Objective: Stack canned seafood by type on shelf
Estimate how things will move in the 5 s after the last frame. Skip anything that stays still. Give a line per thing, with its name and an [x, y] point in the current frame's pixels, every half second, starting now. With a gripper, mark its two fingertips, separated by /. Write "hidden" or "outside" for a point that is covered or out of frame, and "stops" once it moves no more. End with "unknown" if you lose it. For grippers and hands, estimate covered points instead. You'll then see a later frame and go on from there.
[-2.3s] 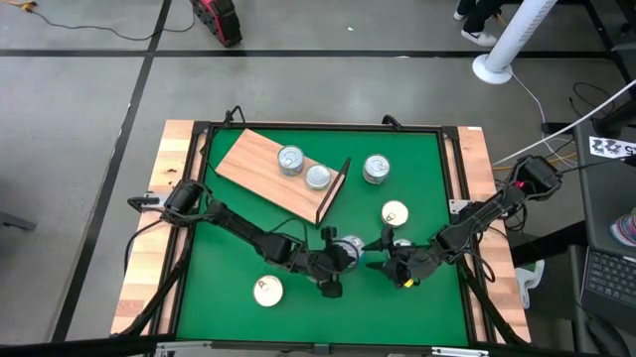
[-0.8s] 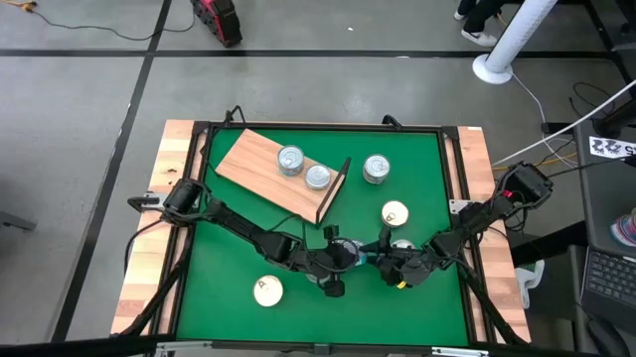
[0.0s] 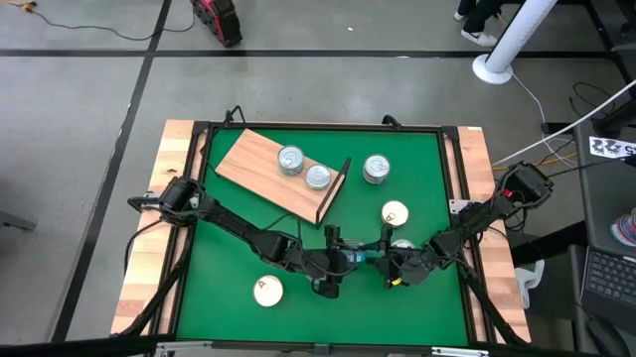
blue-label can with silver lid: [352, 256] [353, 257] [353, 259] [352, 259] [345, 254] [333, 235] [316, 202] [298, 169] [288, 149] stops
robot's left gripper: [358, 251]/[357, 268] [352, 248]/[351, 263] [350, 248]/[348, 264] [350, 251]/[349, 261] [344, 245]/[342, 256] [329, 227]/[329, 239] [297, 168]/[300, 179] [285, 150]/[287, 159] [289, 147]/[291, 156] [292, 150]/[292, 159] [293, 149]/[293, 163]
robot's right gripper: [359, 258]/[359, 249] [358, 262]/[358, 252] [358, 262]/[357, 252] [357, 264]/[357, 253] [351, 270]/[351, 249] [366, 252]/[367, 231] [378, 254]/[377, 232] stops

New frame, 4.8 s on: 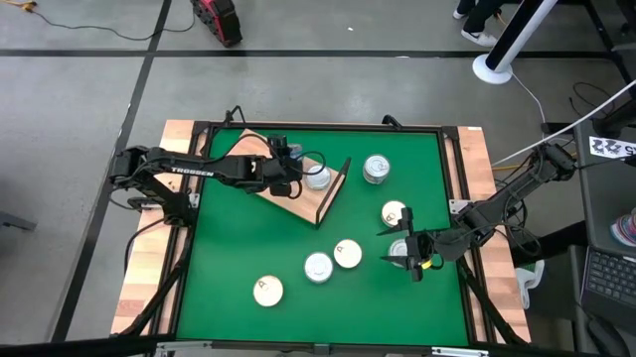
robot's left gripper: [293, 150]/[293, 162] [290, 146]/[293, 160] [288, 152]/[291, 166] [286, 156]/[290, 170] [290, 167]/[294, 182] [298, 203]/[301, 220] [320, 239]/[321, 257] [337, 252]/[338, 271] [343, 255]/[344, 274] [344, 256]/[344, 275] [344, 261]/[343, 280]
robot's right gripper: [380, 258]/[377, 236] [380, 258]/[377, 236] [381, 258]/[378, 236] [381, 257]/[379, 236] [384, 265]/[379, 243] [375, 277]/[367, 257] [363, 271]/[356, 254] [360, 266]/[357, 257] [356, 264]/[356, 263] [354, 265]/[354, 265] [347, 269]/[347, 269]

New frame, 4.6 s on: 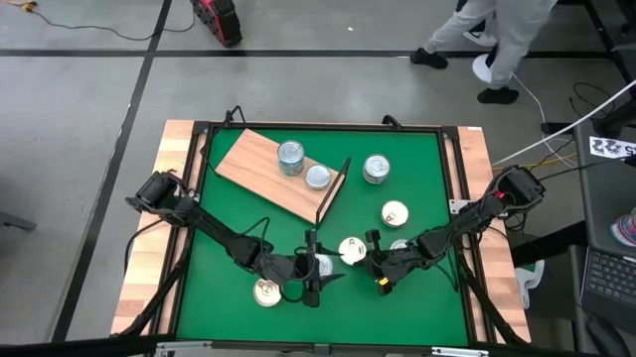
robot's left gripper: [344, 256]/[344, 275] [344, 266]/[343, 284] [349, 271]/[348, 287] [344, 268]/[343, 283] [344, 259]/[343, 274] [343, 260]/[341, 275] [343, 261]/[341, 275] [344, 260]/[342, 274] [344, 260]/[343, 271] [348, 260]/[347, 272] [351, 248]/[351, 259]
robot's right gripper: [354, 265]/[354, 265] [346, 269]/[346, 269] [344, 264]/[344, 264] [345, 263]/[345, 263] [345, 262]/[345, 262] [345, 262]/[345, 262] [344, 262]/[344, 262] [342, 263]/[342, 263] [342, 263]/[342, 262] [346, 268]/[346, 258] [371, 247]/[371, 235]

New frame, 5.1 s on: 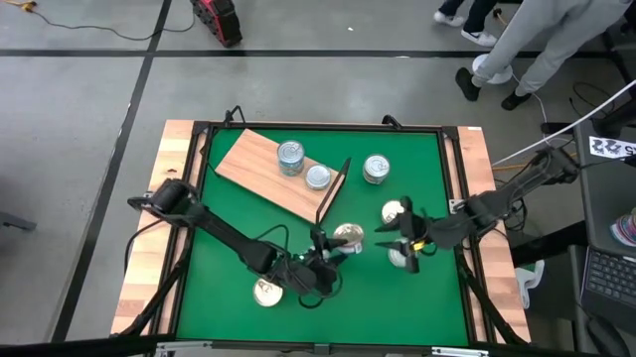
can with gold pull-tab lid: [348, 238] [305, 208] [274, 189] [275, 181] stops
robot's left gripper: [347, 242]/[348, 254] [305, 211]/[308, 223] [276, 191]/[279, 203] [278, 184]/[281, 194] [280, 183]/[283, 196] [285, 188]/[288, 204] [300, 224]/[304, 241] [312, 264]/[312, 283] [317, 272]/[314, 289] [318, 268]/[316, 280] [317, 271]/[317, 275]
robot's right gripper: [376, 244]/[376, 232] [382, 240]/[381, 229] [381, 241]/[380, 229] [381, 241]/[380, 229] [381, 241]/[380, 229] [381, 241]/[380, 229] [379, 242]/[379, 231] [369, 253]/[369, 242] [363, 260]/[362, 248] stops

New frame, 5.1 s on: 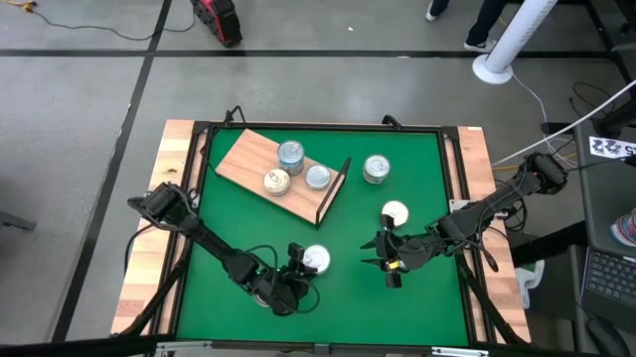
robot's right gripper: [361, 261]/[360, 249] [362, 265]/[360, 248] [356, 273]/[350, 254] [341, 276]/[336, 260] [336, 268]/[332, 254] [336, 267]/[332, 252] [336, 267]/[332, 253] [335, 264]/[331, 251] [334, 264]/[330, 250] [329, 264]/[326, 252] [329, 262]/[327, 249]

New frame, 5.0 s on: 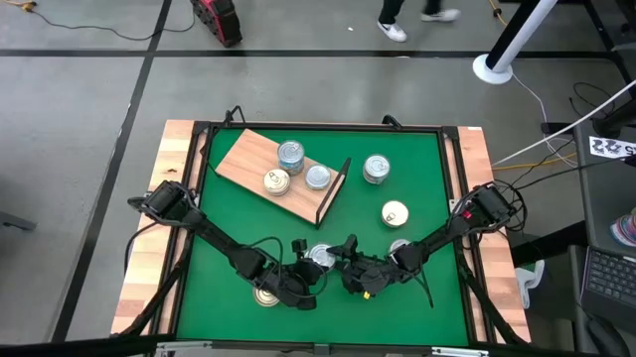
pink-label can with silver lid: [321, 257] [321, 259] [321, 260] [320, 260] [320, 260] [313, 252] [299, 228] [296, 203] [300, 196] stops
robot's left gripper: [328, 270]/[328, 270] [329, 269]/[329, 270] [331, 265]/[330, 277] [326, 258]/[324, 271] [326, 260]/[325, 268] [322, 255]/[322, 264] [299, 227]/[299, 235] [302, 198]/[302, 206] [305, 196]/[305, 206] [305, 193]/[305, 208] [305, 199]/[305, 215]
robot's right gripper: [329, 262]/[327, 249] [329, 260]/[327, 253] [328, 263]/[327, 255] [327, 263]/[327, 254] [328, 266]/[327, 253] [334, 258]/[336, 243] [345, 258]/[346, 241] [348, 276]/[345, 259] stops

